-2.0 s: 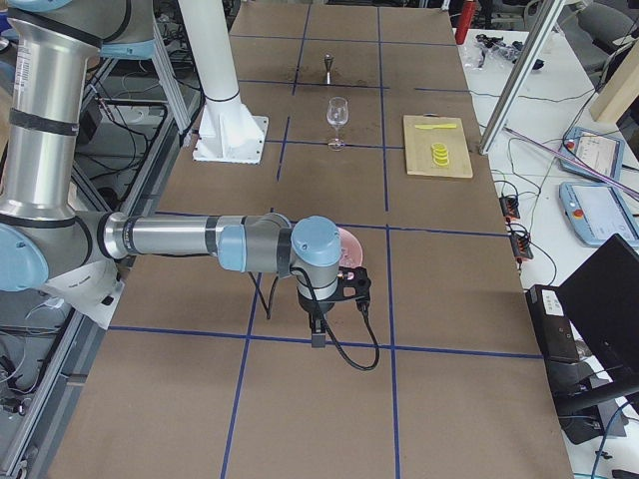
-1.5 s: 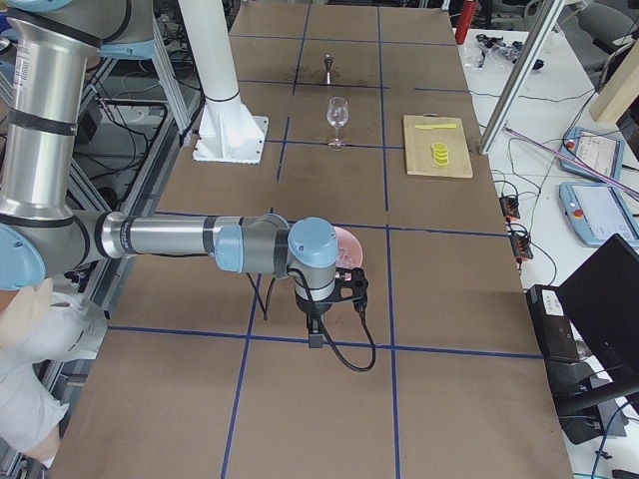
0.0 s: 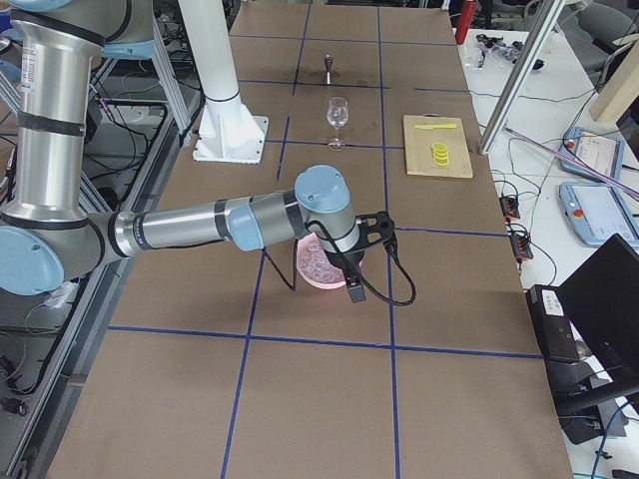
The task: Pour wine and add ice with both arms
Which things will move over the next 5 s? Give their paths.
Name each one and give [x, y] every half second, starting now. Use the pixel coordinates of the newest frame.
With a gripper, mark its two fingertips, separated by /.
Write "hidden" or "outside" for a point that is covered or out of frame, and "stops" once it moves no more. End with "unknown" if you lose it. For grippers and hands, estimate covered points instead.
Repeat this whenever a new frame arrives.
robot's left gripper: outside outside [372, 13]/[363, 22] [359, 33]/[352, 43] [342, 46]/[336, 56] [335, 55]/[329, 64] [331, 62]/[326, 72] [331, 68]/[327, 76] stops

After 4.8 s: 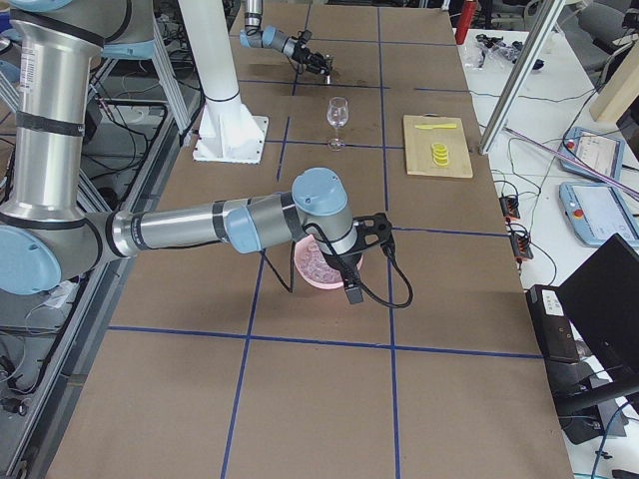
steel jigger: [327, 69] [329, 65] [331, 60] [332, 56] [336, 62] [341, 67] [344, 73] [342, 80] stops
robot's left gripper: [332, 72]/[329, 76] [332, 72]/[331, 74] [333, 68]/[332, 70] [336, 60]/[334, 62] [342, 62]/[340, 66] [348, 69]/[346, 73] [350, 75]/[348, 79] [348, 87]/[346, 92] stops

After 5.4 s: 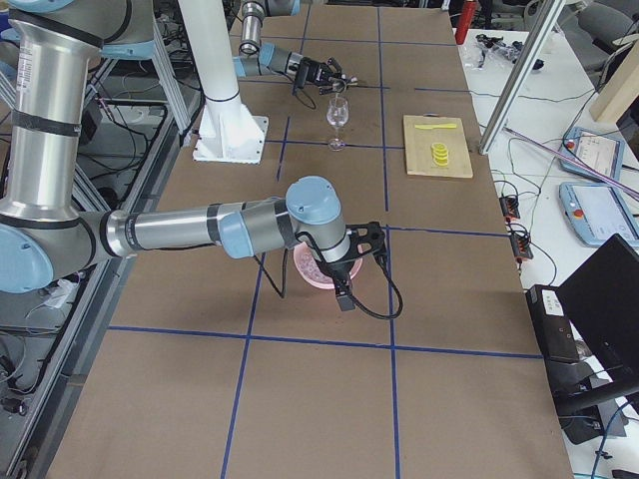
steel jigger: [344, 83] [345, 80] [346, 77] [347, 74] [348, 71] [350, 68] [352, 60] [352, 53] [346, 49] [339, 45] [335, 45]
robot's left gripper: [351, 85]/[349, 90] [353, 81]/[351, 86] [353, 76]/[352, 81] [353, 75]/[352, 80] [353, 75]/[352, 80] [355, 69]/[354, 74] [357, 64]/[356, 69] [357, 53]/[356, 58] [352, 40]/[351, 45] [343, 44]/[340, 48] [338, 54]/[335, 56]

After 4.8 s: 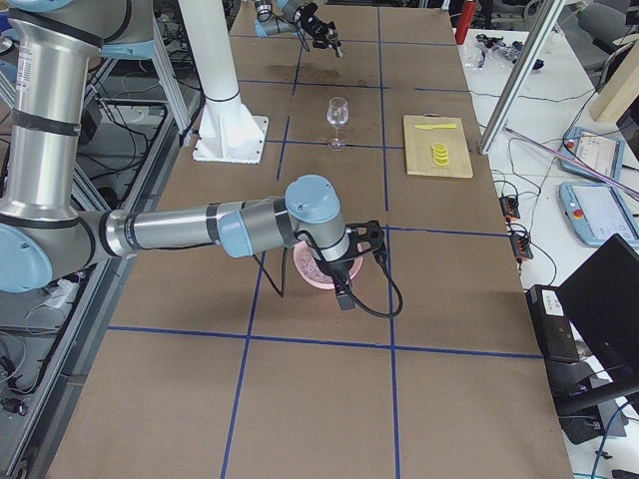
steel jigger: [335, 43] [335, 48] [335, 54] [335, 59] [335, 65] [335, 69] stops
robot's left gripper: [340, 49]/[337, 52] [337, 57]/[335, 59] [337, 61]/[335, 62] [339, 64]/[337, 66] [340, 70]/[338, 71] [338, 74]/[335, 75] [336, 75]/[334, 77] [335, 77]/[333, 78] [335, 76]/[331, 79] [337, 71]/[327, 78] [340, 63]/[330, 71]

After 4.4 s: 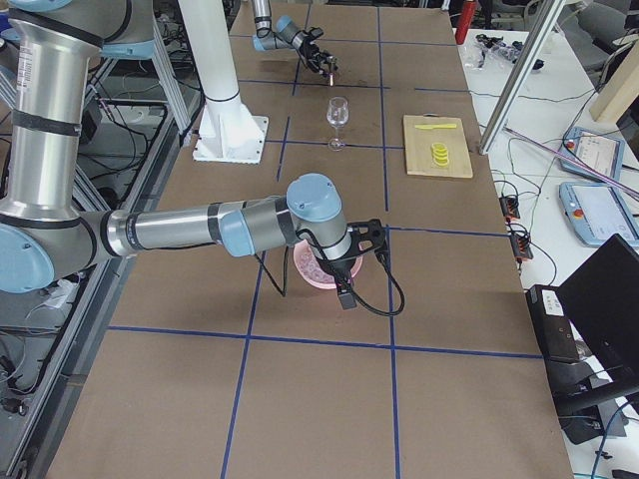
robot's left gripper: [336, 73]/[328, 79] [339, 66]/[329, 74] [341, 58]/[330, 65] [343, 50]/[331, 57] [363, 36]/[351, 45] [386, 15]/[374, 26] [388, 0]/[380, 12] [377, 0]/[372, 11] [358, 0]/[353, 10] outside outside
robot's right gripper: [345, 270]/[352, 303] [345, 270]/[352, 304] [345, 270]/[352, 303] [346, 270]/[352, 303] [346, 269]/[353, 303] [346, 269]/[352, 303] [345, 269]/[351, 303] [344, 270]/[350, 304] [344, 271]/[350, 305] [344, 269]/[350, 303] [348, 248]/[353, 281]

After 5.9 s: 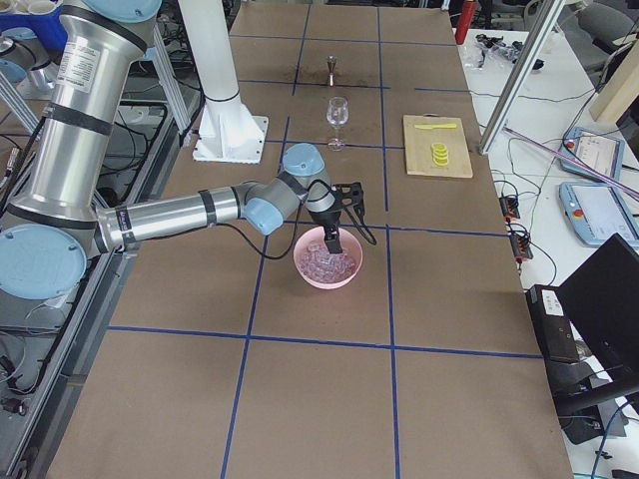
clear ice cube: [323, 264] [323, 264] [323, 264] [323, 264] [326, 261] [331, 237] [336, 201] [341, 165] [337, 124] [335, 107] [334, 97]
robot's right gripper: [337, 226]/[340, 252] [328, 241]/[328, 262] [325, 251]/[326, 266] [325, 252]/[326, 266] [327, 254]/[328, 264] [330, 248]/[331, 254] [335, 212]/[335, 219] [343, 163]/[343, 169] [337, 118]/[337, 124] [339, 96]/[339, 101] [335, 96]/[335, 100]

